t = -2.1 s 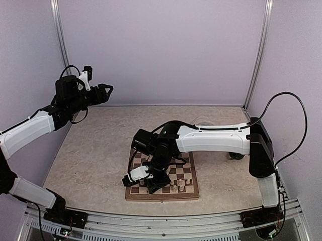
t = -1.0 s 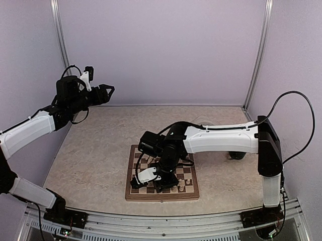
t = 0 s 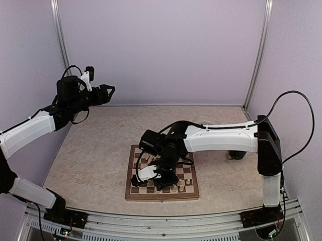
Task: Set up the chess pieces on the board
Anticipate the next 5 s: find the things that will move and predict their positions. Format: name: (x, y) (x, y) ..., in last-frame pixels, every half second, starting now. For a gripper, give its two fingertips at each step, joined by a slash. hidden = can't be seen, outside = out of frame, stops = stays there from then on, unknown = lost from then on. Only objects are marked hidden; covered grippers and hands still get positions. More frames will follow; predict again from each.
robot's left gripper: (102, 91)/(114, 88) (102, 91)/(115, 89) (103, 91)/(115, 89) (103, 92)/(115, 89) (103, 92)/(115, 89) (116, 95)/(129, 95) (130, 131)/(139, 134) (137, 149)/(147, 153) (134, 146)/(144, 147) (134, 145)/(144, 144) (137, 146)/(146, 146)
robot's right gripper: (159, 189)/(157, 184) (159, 187)/(158, 183) (160, 187)/(158, 183) (160, 187)/(159, 183) (162, 189)/(159, 182) (179, 164)/(177, 156) (184, 154)/(184, 147) (177, 159)/(175, 151) (175, 166)/(172, 158) (174, 170)/(169, 162) (177, 168)/(175, 164)

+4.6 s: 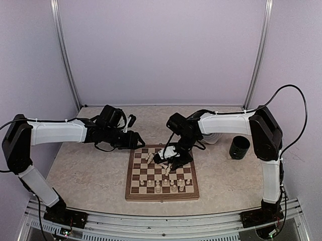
white chess king: (163, 165) (164, 164) (164, 164) (166, 166) (167, 160) (167, 157) (167, 157) stops
white chess rook: (169, 167) (170, 168) (170, 168) (170, 169) (170, 163) (170, 157) (169, 153) stops
white chess pawn: (167, 173) (166, 173) (166, 173) (166, 173) (166, 166) (165, 158) (165, 154) (162, 153) (153, 151) (138, 155) (137, 181)
robot's left gripper: (135, 145)/(144, 145) (141, 146)/(150, 147) (150, 153)/(152, 153) (158, 157)/(158, 157) (155, 157)/(160, 156) (158, 156)/(163, 155) (160, 154)/(164, 154) (161, 154)/(163, 153) (151, 151)/(152, 150) (135, 158)/(136, 159) (135, 181)/(137, 182)
robot's right gripper: (173, 170)/(170, 164) (181, 167)/(179, 163) (176, 169)/(173, 162) (173, 171)/(171, 167) (174, 162)/(173, 159) (172, 157)/(172, 155) (172, 154)/(171, 152) stops

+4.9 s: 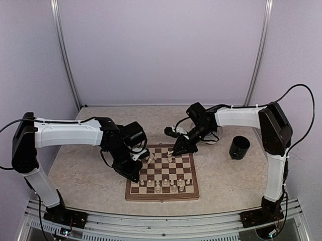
white chess king: (170, 158) (170, 158) (170, 158) (169, 158) (165, 145) (163, 130) (163, 126) (162, 125) (150, 130) (143, 130) (151, 142)
white chess rook: (170, 153) (170, 153) (170, 153) (170, 153) (167, 139) (165, 124) (166, 120) (167, 122) (175, 141) (176, 162) (176, 162)
robot's left gripper: (135, 181)/(137, 181) (133, 184)/(135, 185) (133, 181)/(137, 183) (133, 178)/(139, 181) (142, 139)/(150, 142) (150, 122)/(158, 127) (161, 125)/(168, 132) (164, 128)/(166, 129) (152, 135)/(154, 136) (146, 132)/(148, 132) (151, 151)/(153, 151)
robot's right gripper: (174, 154)/(173, 152) (174, 155)/(173, 153) (174, 155)/(173, 153) (174, 155)/(173, 153) (170, 142)/(169, 140) (169, 125)/(168, 124) (169, 123)/(168, 122) (169, 123)/(168, 121) (178, 143)/(178, 141) (179, 164)/(178, 160) (177, 146)/(176, 137)

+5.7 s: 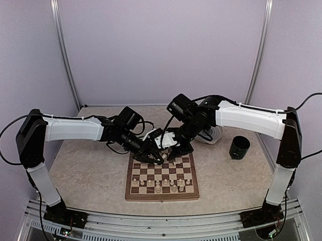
white chess king: (163, 158) (160, 163) (169, 133) (168, 131) (168, 132) (168, 143) (167, 167) (166, 188) stops
robot's left gripper: (161, 163)/(163, 162) (161, 163)/(165, 161) (153, 133)/(158, 135) (160, 121)/(167, 125) (166, 126)/(170, 129) (165, 135)/(167, 137) (170, 166)/(172, 168) (170, 186)/(171, 189) stops
robot's right gripper: (168, 160)/(163, 150) (167, 162)/(165, 158) (173, 139)/(172, 136) (170, 138)/(169, 136) (170, 139)/(169, 136) (177, 143)/(175, 138) (191, 142)/(190, 136) stops

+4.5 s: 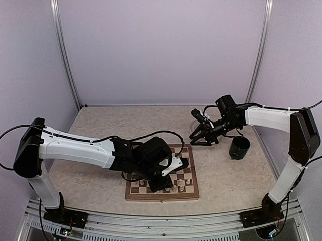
white chess rook: hidden hidden hidden (177, 163) (177, 163) (177, 163) (176, 162) (175, 161) (174, 160) (172, 158) (182, 131)
robot's left gripper: (170, 183)/(171, 186) (169, 184)/(170, 187) (167, 182)/(170, 190) (164, 150)/(171, 157) (169, 157)/(175, 163) (170, 160)/(175, 166) (173, 163)/(175, 166) (171, 163)/(173, 165) (170, 161)/(173, 165) (169, 162)/(171, 163) (180, 130)/(182, 131)
robot's right gripper: (191, 144)/(190, 138) (191, 144)/(190, 138) (191, 144)/(190, 138) (193, 145)/(192, 139) (221, 106)/(227, 98) (228, 94)/(234, 89) (227, 99)/(231, 94) (226, 100)/(230, 96) (224, 103)/(229, 98) (216, 110)/(221, 103) (193, 127)/(192, 123)

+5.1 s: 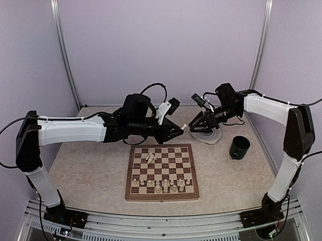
white chess rook: (183, 128) (184, 131) (183, 136) (183, 136) (180, 144) (168, 160) (172, 172) (184, 178) (190, 185) (189, 187) (189, 188)
robot's left gripper: (181, 130)/(182, 132) (181, 134)/(183, 135) (182, 137)/(184, 139) (182, 137)/(184, 139) (161, 128)/(169, 137) (125, 113)/(136, 117) (125, 116)/(136, 120) (126, 121)/(137, 125) (126, 122)/(137, 126) stops
robot's right gripper: (191, 130)/(190, 126) (186, 134)/(184, 131) (185, 133)/(184, 132) (185, 133)/(184, 132) (186, 135)/(186, 133) (167, 162)/(166, 160) (162, 166)/(162, 164) (190, 183)/(189, 180) (190, 186)/(188, 183) (189, 188)/(187, 185) (189, 191)/(187, 187)

